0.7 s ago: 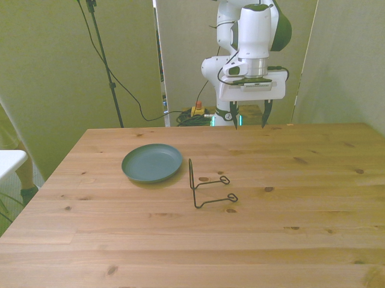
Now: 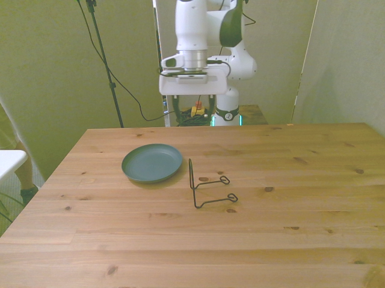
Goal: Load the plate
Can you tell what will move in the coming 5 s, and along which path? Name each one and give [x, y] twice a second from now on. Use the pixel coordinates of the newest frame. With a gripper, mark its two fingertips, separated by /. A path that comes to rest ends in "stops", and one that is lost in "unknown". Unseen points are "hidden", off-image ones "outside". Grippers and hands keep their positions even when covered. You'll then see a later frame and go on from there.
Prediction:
teal round plate: [152, 163] [152, 163] [152, 163] [152, 163] [153, 164] [156, 163] [158, 152] [157, 132] [164, 102] [184, 119] [197, 134]
robot gripper: [179, 123]/[209, 122] [161, 135]/[188, 134] [144, 148]/[168, 145] [126, 160]/[147, 156] [129, 160]/[143, 158] [131, 160]/[138, 160] [130, 147]/[133, 147] [128, 118]/[131, 117] [137, 76]/[141, 77] [163, 86]/[167, 85] [179, 99]/[184, 98]

